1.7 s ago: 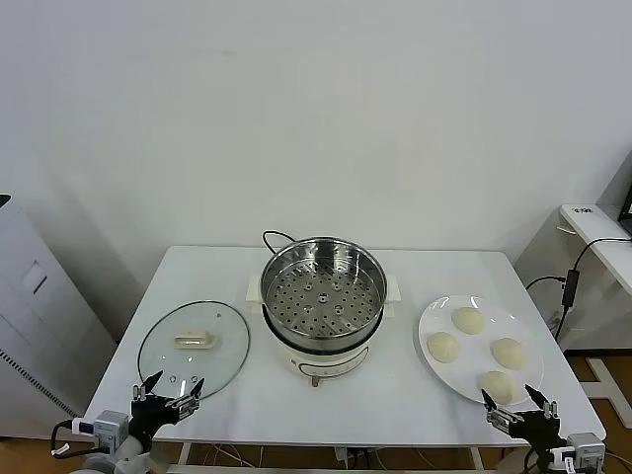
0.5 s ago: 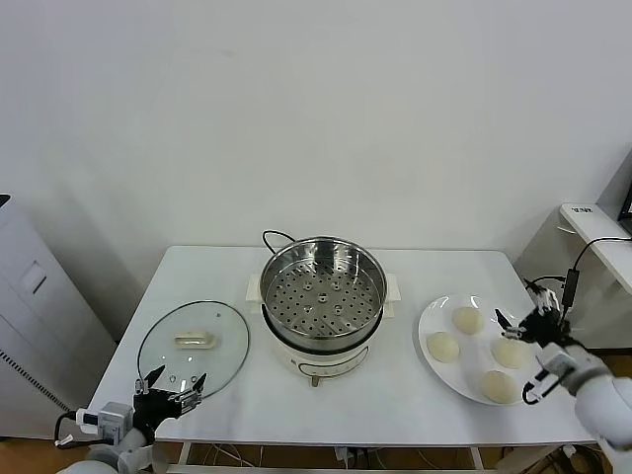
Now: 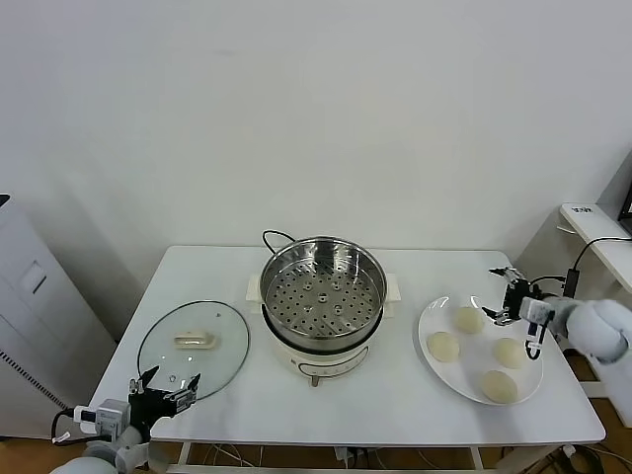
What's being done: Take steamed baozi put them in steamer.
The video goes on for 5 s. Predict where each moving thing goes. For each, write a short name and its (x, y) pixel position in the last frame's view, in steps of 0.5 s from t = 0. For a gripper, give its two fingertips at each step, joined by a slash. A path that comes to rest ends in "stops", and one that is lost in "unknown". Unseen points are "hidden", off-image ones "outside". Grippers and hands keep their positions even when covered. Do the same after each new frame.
white baozi: (469, 320) (469, 320) (469, 320) (467, 311) (463, 290) (458, 269) (403, 248) (344, 237) (327, 256) (322, 268) (321, 272)
robot's right gripper: (488, 273)/(482, 307) (479, 288)/(485, 322) (471, 300)/(480, 332) (466, 308)/(472, 328) (469, 309)/(474, 324) (456, 262)/(463, 278) (387, 228)/(401, 241) (332, 235)/(349, 243) (319, 257)/(336, 263) (315, 270)/(336, 275) (309, 261)/(343, 271)

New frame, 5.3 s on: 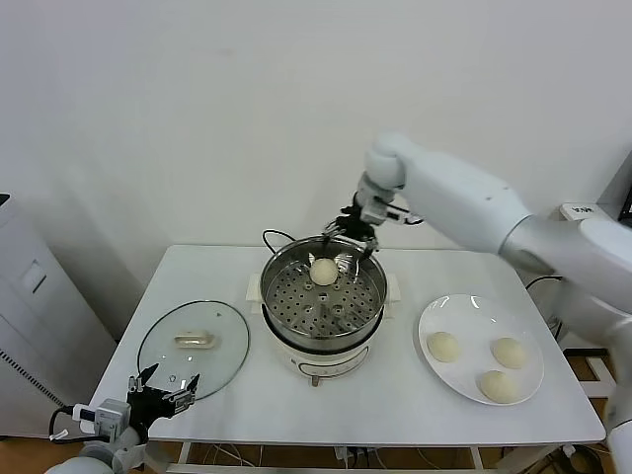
white baozi: (442, 347) (442, 347) (442, 347) (442, 347) (442, 347) (444, 345) (432, 315) (411, 265) (360, 271) (308, 278) (291, 291)
robot's right gripper: (334, 250)/(369, 263) (408, 247)/(437, 275) (442, 286)/(461, 318) (441, 318)/(458, 351) (438, 333)/(450, 361) (444, 340)/(451, 357) (442, 304)/(449, 322) (404, 255)/(408, 273) (341, 246)/(341, 264) (304, 272)/(304, 290) (294, 286)/(293, 304)

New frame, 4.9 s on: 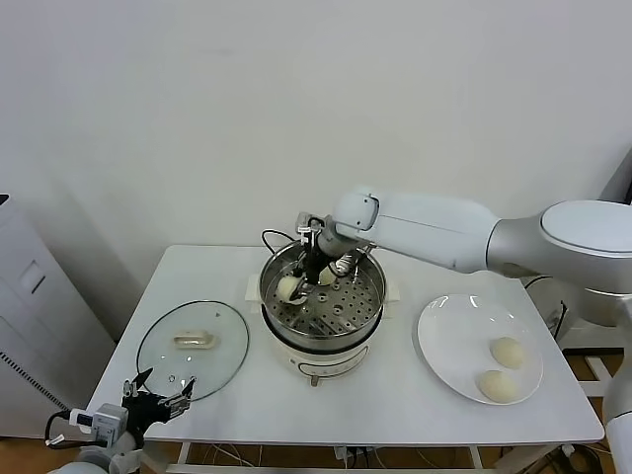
white baozi: (498, 386) (498, 386) (498, 386) (498, 386) (498, 386) (498, 386) (498, 386) (495, 373) (492, 357) (441, 297) (385, 265)
robot's right gripper: (295, 285)/(294, 302) (294, 278)/(292, 309) (350, 254)/(353, 287) (449, 280)/(460, 316) (480, 321)/(495, 358) (490, 351)/(508, 388) (490, 365)/(507, 398) (493, 378)/(504, 399) (490, 357)/(500, 376) (439, 270)/(449, 288) (361, 247)/(376, 261)

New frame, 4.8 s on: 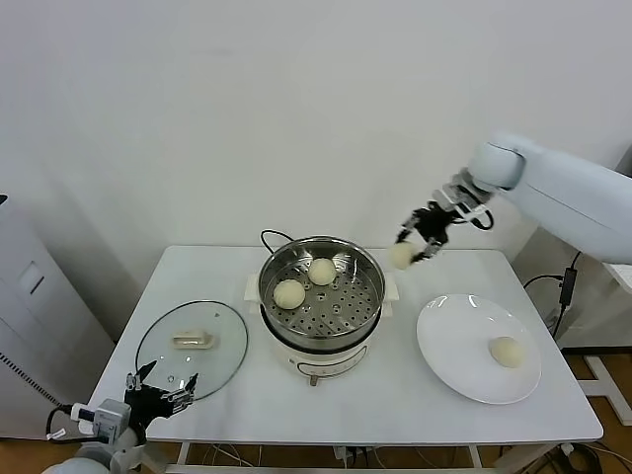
white baozi: (403, 255) (358, 280) (314, 305) (315, 310) (315, 316) stops
robot's right gripper: (392, 246)/(405, 263) (324, 270)/(344, 279) (306, 307)/(327, 309) (309, 321)/(330, 320) (303, 318)/(339, 317) (323, 274)/(361, 280) (405, 246)/(438, 268) (482, 269)/(505, 300) (500, 302)/(518, 335) (504, 321)/(522, 355) (503, 335)/(519, 367)

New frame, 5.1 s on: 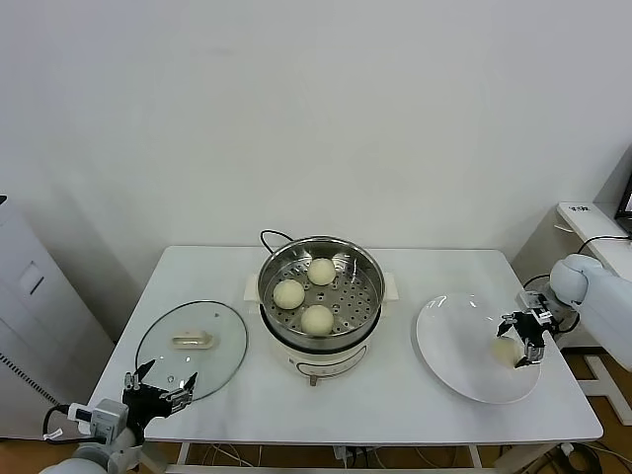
white baozi: (509, 353) (509, 353) (477, 314) (440, 278) (384, 262) (360, 273) (349, 288) (349, 293) stops
robot's left gripper: (153, 367)/(193, 378) (153, 367)/(193, 379) (154, 367)/(194, 378) (154, 369)/(194, 380) (153, 369)/(193, 381) (151, 370)/(192, 381) (151, 369)/(191, 380) (149, 369)/(190, 380) (147, 366)/(188, 377) (145, 358)/(186, 369) (140, 347)/(180, 361)
robot's right gripper: (502, 338)/(516, 366) (507, 346)/(515, 362) (490, 308)/(497, 325) (436, 271)/(440, 287) (384, 258)/(385, 273) (361, 271)/(362, 286) (353, 288)/(353, 304) (350, 280)/(349, 310) (358, 243)/(352, 274) (370, 193)/(350, 217) (429, 194)/(398, 205)

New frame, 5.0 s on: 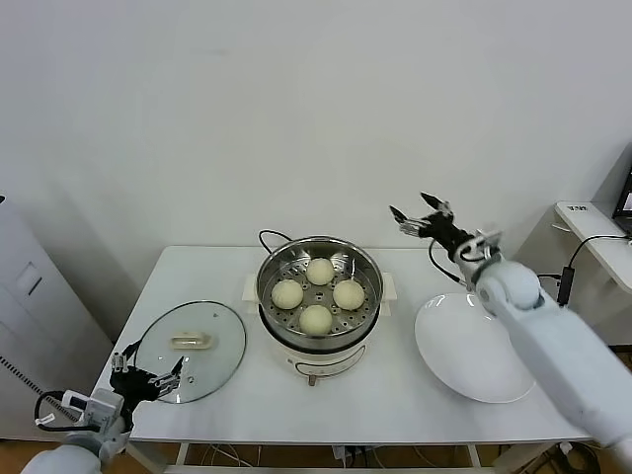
glass lid with cream handle: (193, 352) (193, 352) (193, 352) (193, 352) (193, 352) (187, 350) (177, 346) (163, 324) (167, 292) (203, 272) (250, 272)
robot's left gripper: (140, 347)/(180, 361) (143, 332)/(173, 358) (167, 330)/(179, 357) (178, 324)/(181, 348) (180, 319)/(182, 342) (187, 316)/(188, 333) (179, 320)/(180, 323) (158, 300)/(158, 301) (157, 261)/(158, 263) (198, 242)/(199, 244) (247, 238)/(247, 240)
robot's right gripper: (429, 194)/(398, 205) (491, 257)/(456, 258) (501, 287)/(466, 285) (495, 298)/(461, 296) (495, 303)/(461, 301) (498, 304)/(464, 303) (499, 304)/(465, 303) (506, 301)/(471, 300) (509, 299)/(474, 298) (517, 299)/(481, 298) (518, 300)/(481, 298)

